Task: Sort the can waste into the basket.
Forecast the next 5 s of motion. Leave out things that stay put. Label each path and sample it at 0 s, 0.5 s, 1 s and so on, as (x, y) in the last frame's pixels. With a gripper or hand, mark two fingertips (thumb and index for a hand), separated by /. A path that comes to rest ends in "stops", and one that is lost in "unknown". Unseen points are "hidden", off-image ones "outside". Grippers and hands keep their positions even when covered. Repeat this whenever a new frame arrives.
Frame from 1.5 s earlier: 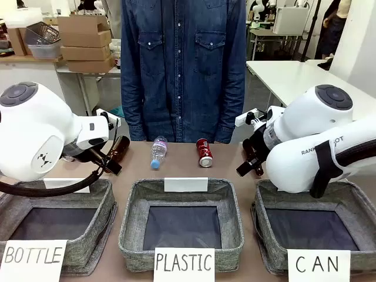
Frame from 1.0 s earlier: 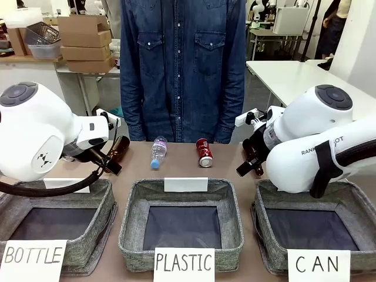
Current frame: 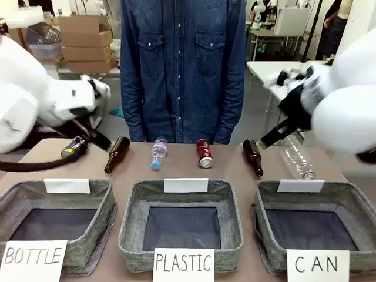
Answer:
small plastic bottle with blue cap: (159, 152) (159, 152) (159, 152) (159, 152) (159, 152) (159, 152) (161, 147) (170, 120) (173, 32) (170, 70) (166, 188)
hand on the left: outside outside outside outside (140, 142)/(135, 147) (158, 146)/(149, 150) (172, 142)/(162, 149) (173, 105)/(169, 133) (159, 32)/(167, 35) (159, 61)/(164, 76) (174, 168)/(171, 201)
robot's left gripper: (108, 149)/(87, 135) (104, 130)/(81, 117) (72, 109)/(72, 118) (25, 81)/(36, 112) (34, 89)/(39, 118) (41, 97)/(35, 121) (45, 123)/(23, 133) (53, 128)/(30, 137) (75, 144)/(56, 151) (82, 150)/(63, 155) (75, 156)/(72, 156)
robot's right gripper: (283, 130)/(262, 143) (300, 119)/(277, 131) (316, 119)/(311, 108) (354, 109)/(367, 72) (354, 111)/(367, 74) stops

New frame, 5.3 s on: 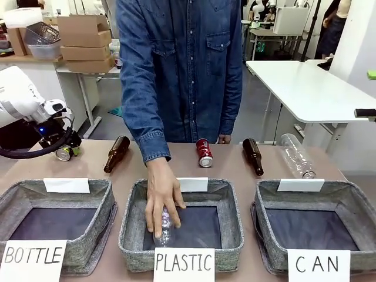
black drink can: (68, 148) (66, 146) (57, 140) (36, 145) (31, 153) (100, 145) (213, 147) (294, 171) (316, 183) (312, 205) (310, 234)
brown glass bottle: (253, 156) (253, 156) (253, 156) (253, 156) (253, 156) (253, 156) (253, 156) hidden (187, 46) (187, 44) (184, 38)
hand on the left: (184, 207)/(179, 227) (171, 153)/(169, 165) (157, 129)/(155, 137) outside outside outside outside outside outside outside (161, 54)/(166, 66)
hand on the right: (219, 143)/(223, 147) (220, 144)/(224, 149) (219, 145)/(223, 150) (214, 144)/(218, 150) (212, 143)/(216, 149) (216, 142)/(221, 145) (232, 145)/(242, 150) outside (197, 45)/(189, 53) (197, 41)/(182, 48) (196, 37)/(173, 42)
robot's left gripper: (78, 155)/(67, 157) (74, 157)/(71, 157) (69, 151)/(66, 152) (45, 162)/(44, 162) (41, 172)/(41, 172) (89, 162)/(88, 161) (229, 168)/(229, 165) (304, 186)/(303, 183) (314, 205)/(313, 196) (319, 207)/(315, 184) (318, 211)/(315, 185)
robot's right gripper: (356, 113)/(368, 76) (356, 113)/(368, 76) (355, 113)/(368, 76) (356, 112)/(368, 76) (356, 112)/(368, 76) (367, 104)/outside outside outside stops

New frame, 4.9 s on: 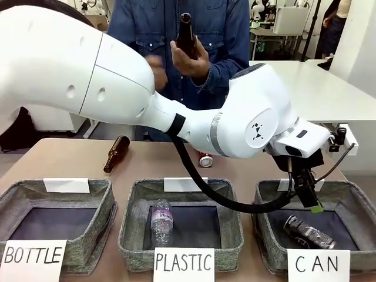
brown glass bottle: (186, 40) (176, 30) (163, 22) (93, 103) (49, 196) (46, 223) stops
hand on the left: (160, 59)/(165, 72) (161, 38)/(170, 42) (156, 20)/(167, 17) (95, 98)/(79, 96) (59, 198)/(24, 200) (100, 186)/(77, 193) (156, 129)/(152, 139) outside outside (149, 141)/(144, 147) (143, 147)/(133, 150)
hand on the right: (196, 37)/(173, 42) outside outside outside outside outside outside (211, 143)/(215, 149) (212, 143)/(216, 149) (213, 143)/(217, 149) (216, 145)/(220, 151)
robot's left gripper: (319, 210)/(315, 186) (315, 213)/(311, 188) (313, 203)/(308, 180) (312, 205)/(308, 181) (311, 204)/(307, 180) (307, 201)/(303, 179) (275, 167)/(269, 148) (165, 111)/(150, 105) (55, 79)/(53, 102) (20, 72)/(40, 103) (20, 65)/(37, 96)
robot's right gripper: outside outside outside outside outside outside outside (372, 97)/outside (319, 126)/(333, 87) (301, 121)/(313, 83) (303, 124)/(316, 86)

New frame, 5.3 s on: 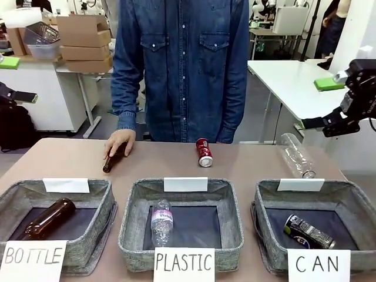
brown glass bottle: (116, 153) (143, 138) (175, 51) (172, 49) (103, 145) (78, 205) (75, 223) stops
hand on the left: (126, 155)/(110, 157) (152, 128)/(134, 142) (166, 44)/(177, 53) (160, 45)/(173, 51) (106, 131)/(92, 146) (92, 196)/(69, 214) (112, 162)/(100, 177) (132, 131)/(129, 141) (143, 141)/(139, 147) (148, 142)/(144, 148) (154, 142)/(149, 148)
robot's right gripper: (303, 125)/(316, 86) (302, 127)/(312, 90) (284, 146)/(264, 134) (346, 123)/(340, 97) (322, 125)/(307, 106) (245, 145)/(221, 138) (220, 151)/(197, 145) (233, 161)/(209, 159) (214, 154)/(192, 152) (209, 159)/(188, 158) (203, 159)/(190, 158)

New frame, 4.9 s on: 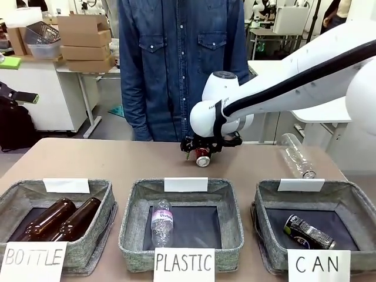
black drink can: (310, 234) (310, 234) (310, 234) (310, 234) (310, 234) (310, 234) (309, 234) (303, 234) stops
red drink can: (203, 153) (198, 153) (197, 151) (199, 143) (235, 155) (300, 188) (325, 191) (324, 218) (337, 226) stops
small plastic bottle with blue cap: (162, 227) (162, 227) (162, 227) (162, 227) (162, 227) (162, 227) (162, 227) (162, 227) (159, 226) (162, 216) (162, 217)
large clear plastic bottle: (297, 156) (297, 157) (297, 152) (289, 122) hidden (196, 53) (188, 73) (186, 166) (182, 224) (184, 226) (184, 226)
hand on the right: outside (278, 139)/(294, 141) (283, 157)/(309, 152) (276, 125)/(293, 122) outside (200, 45)/(182, 62) (192, 62)/(177, 80) (184, 148)/(192, 166) (179, 206)/(190, 224) (197, 141)/(203, 155) (212, 143)/(217, 149)
robot's right gripper: (203, 159)/(190, 159) (202, 159)/(190, 159) (201, 159)/(191, 159) (206, 150)/(196, 150) (238, 158)/(227, 158) (318, 199)/(308, 202) (340, 196)/(324, 194) (341, 197)/(321, 195) (344, 195)/(319, 192) (326, 170)/(308, 154) (320, 108)/(330, 70)

